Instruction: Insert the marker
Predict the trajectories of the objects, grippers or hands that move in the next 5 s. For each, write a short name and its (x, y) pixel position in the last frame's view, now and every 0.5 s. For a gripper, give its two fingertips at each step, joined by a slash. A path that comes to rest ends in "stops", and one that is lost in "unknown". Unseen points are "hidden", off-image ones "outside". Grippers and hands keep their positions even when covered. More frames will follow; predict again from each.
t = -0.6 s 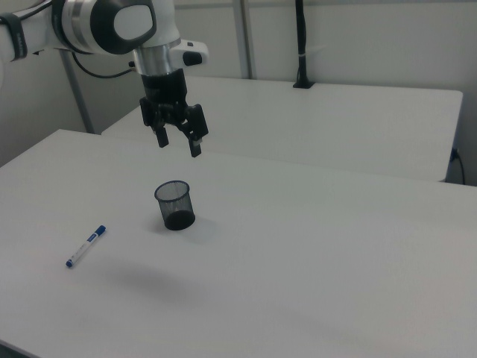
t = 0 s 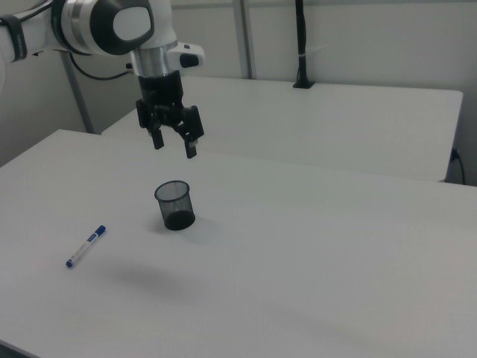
blue and white marker: (86, 246) (86, 246) (86, 246) (86, 246) (86, 246) (86, 246) (86, 246) (86, 246) (87, 245) (89, 236) (102, 206)
gripper: (193, 156)/(163, 148) (185, 161)/(155, 153) (177, 165)/(146, 158) (163, 169)/(131, 164) (139, 182)/(107, 179) (125, 196)/(95, 195) (111, 216)/(84, 216) (108, 230)/(89, 231) (101, 232)/(95, 232) (103, 230)/(97, 230) (114, 187)/(109, 187)

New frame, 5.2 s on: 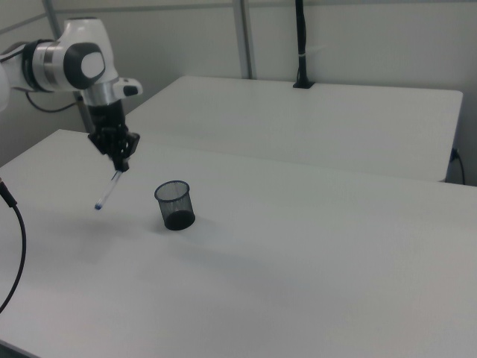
blue and white marker: (111, 186) (143, 166) (170, 160) (190, 171) (185, 174) (178, 175) (176, 184) (176, 193) (176, 198) stops
gripper: (126, 171)/(120, 170) (162, 139)/(156, 138) (188, 138)/(183, 137) (203, 149)/(198, 148) (199, 155)/(194, 153) (186, 152)/(182, 150) (190, 160)/(185, 159) (193, 165)/(180, 161) (163, 168)/(146, 163) (165, 163)/(135, 155) (181, 163)/(152, 154)

